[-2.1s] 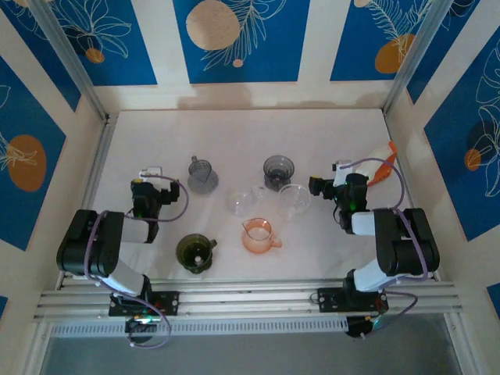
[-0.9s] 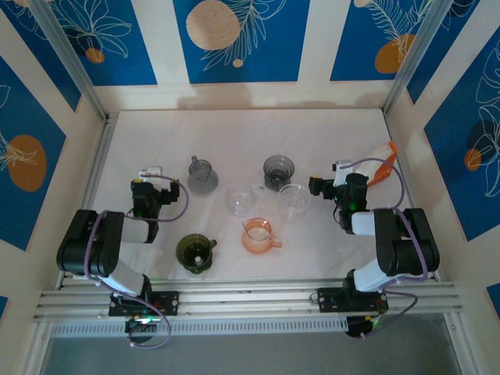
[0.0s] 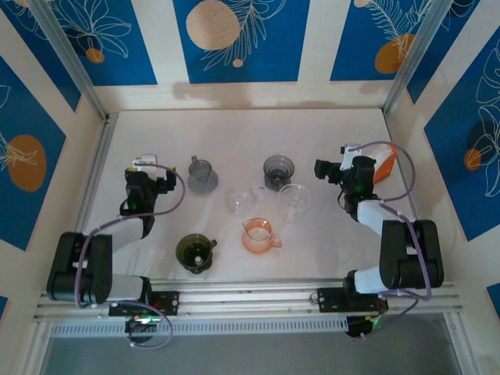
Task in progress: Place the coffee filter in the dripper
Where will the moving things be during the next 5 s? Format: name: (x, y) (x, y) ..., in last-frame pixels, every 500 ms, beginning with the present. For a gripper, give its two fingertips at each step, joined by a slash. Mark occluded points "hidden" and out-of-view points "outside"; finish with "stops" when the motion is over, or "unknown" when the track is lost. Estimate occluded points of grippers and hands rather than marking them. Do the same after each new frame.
orange glass pitcher: (259, 236) (259, 236) (259, 236) (259, 236) (259, 236) (259, 236) (252, 240) stops
robot's left gripper: (139, 168)/(168, 168) (120, 166)/(139, 148) (131, 156)/(136, 138) (144, 138)/(154, 125) (189, 182)/(204, 177) (189, 198)/(206, 193) (189, 200)/(206, 195) (181, 197)/(200, 192) (138, 179)/(167, 173) (137, 184)/(167, 178) (138, 184)/(167, 178)
robot's right gripper: (321, 161)/(346, 162) (346, 146)/(368, 161) (348, 147)/(363, 166) (313, 155)/(330, 168) (278, 189)/(299, 190) (255, 226)/(275, 221) (245, 237)/(263, 231) (238, 222)/(254, 214) (197, 231)/(209, 219) (195, 243)/(203, 233) (196, 239)/(197, 238)

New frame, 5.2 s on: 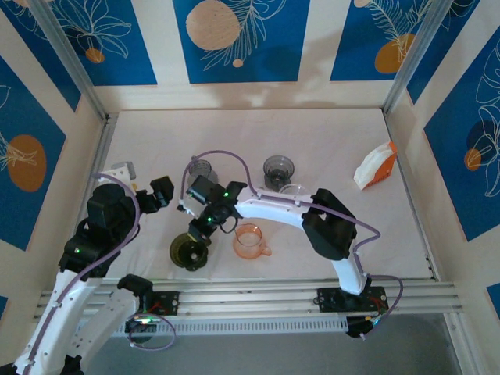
green coffee dripper: (189, 252) (204, 208) (243, 226) (247, 227) stops
robot's left gripper: (137, 184)/(167, 178) (132, 180)/(161, 172) (167, 180)/(191, 172) (169, 178)/(193, 171) (169, 179)/(193, 172) (169, 179)/(193, 172) (173, 184)/(195, 176) (207, 212)/(216, 211) (219, 231)/(225, 231) (227, 232)/(233, 232) (210, 230)/(226, 230)
robot's right gripper: (194, 235)/(194, 235) (213, 194)/(214, 194) (253, 211)/(253, 211) (256, 212)/(257, 212) (258, 214)/(258, 214) (254, 215)/(266, 212) (267, 201)/(284, 198) (292, 190)/(311, 192) stops

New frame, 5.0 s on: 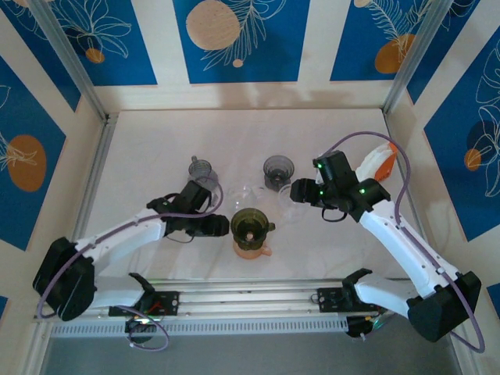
orange and white filter pack: (377, 166) (377, 166) (377, 166) (377, 166) (373, 164) (354, 155) (336, 147) (320, 143) (315, 145) stops
white paper coffee filter: (373, 163) (373, 163) (373, 163) (373, 163) (369, 162) (352, 155) (334, 149) (318, 146) (314, 148) stops
robot's left gripper: (209, 230)/(225, 229) (186, 195)/(212, 196) (183, 195)/(209, 196) (181, 197)/(207, 198) (181, 198)/(208, 199) stops
robot's right gripper: (295, 191)/(314, 195) (316, 185)/(334, 191) (369, 171)/(382, 181) (382, 163)/(390, 172) (381, 162)/(389, 168) (382, 165)/(384, 167) (360, 150)/(360, 150) (328, 138)/(329, 138) (321, 140)/(327, 139) (324, 127)/(335, 127) (311, 133)/(317, 134)

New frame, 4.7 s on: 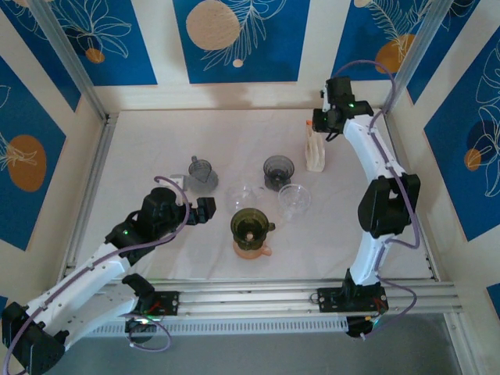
white paper coffee filter: (314, 148) (314, 148) (314, 148) (314, 148) (314, 148) (314, 148) (314, 148) (314, 142) (304, 153) (287, 176) (271, 199)
robot's right gripper: (318, 124)/(325, 124) (311, 132)/(316, 133) (310, 132)/(315, 132) (310, 131)/(314, 132) (311, 133)/(314, 133) (312, 133)/(314, 133) (311, 132)/(312, 132) (314, 122)/(314, 122) (317, 119)/(317, 119) (299, 139)/(300, 139) (271, 185)/(272, 184)

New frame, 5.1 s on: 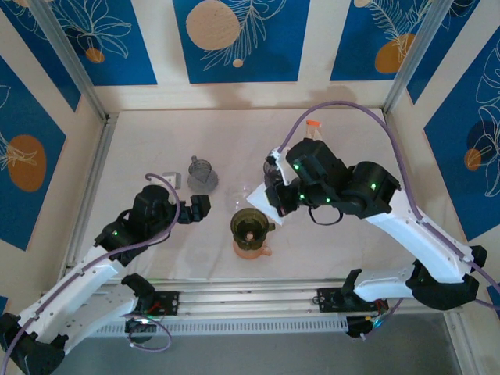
white paper coffee filter: (267, 203) (263, 220) (259, 224) (254, 225) (248, 225) stops
robot's left gripper: (179, 198)/(205, 197) (179, 199)/(206, 198) (181, 199)/(207, 199) (181, 201)/(207, 201) (185, 197)/(210, 197) (193, 203)/(218, 205) (197, 204)/(221, 206) (205, 203)/(225, 204) (220, 210)/(233, 210) (218, 214)/(234, 214) (219, 217)/(234, 217)
robot's right gripper: (269, 193)/(269, 193) (260, 210)/(260, 210) (245, 211)/(245, 211) (230, 211)/(241, 204) (241, 200)/(255, 191) (245, 214)/(256, 205) (248, 215)/(250, 213) (255, 217)/(256, 217) (260, 215)/(260, 215) (251, 217)/(267, 206) (254, 211)/(270, 203)

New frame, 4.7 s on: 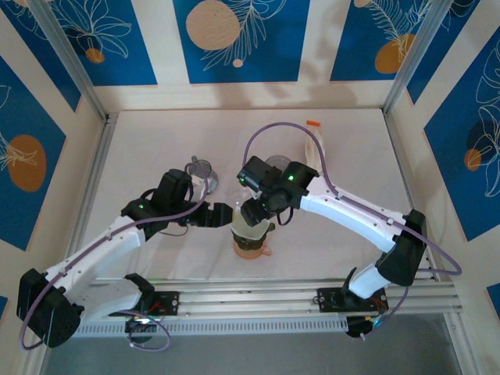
robot's left gripper: (218, 216)/(234, 216) (220, 218)/(234, 217) (220, 218)/(233, 217) (220, 221)/(233, 220) (220, 221)/(233, 220) (220, 222)/(233, 221) (220, 221)/(233, 220) (219, 220)/(234, 219) (227, 225)/(241, 226) (228, 235)/(242, 237) (229, 235)/(242, 237)
robot's right gripper: (251, 216)/(267, 206) (255, 210)/(271, 202) (254, 219)/(269, 211) (253, 218)/(270, 211) (246, 213)/(264, 205) (249, 209)/(267, 203) (263, 220)/(280, 214) (264, 222)/(281, 216) (250, 212)/(267, 204) (251, 207)/(265, 201) (254, 209)/(267, 203)

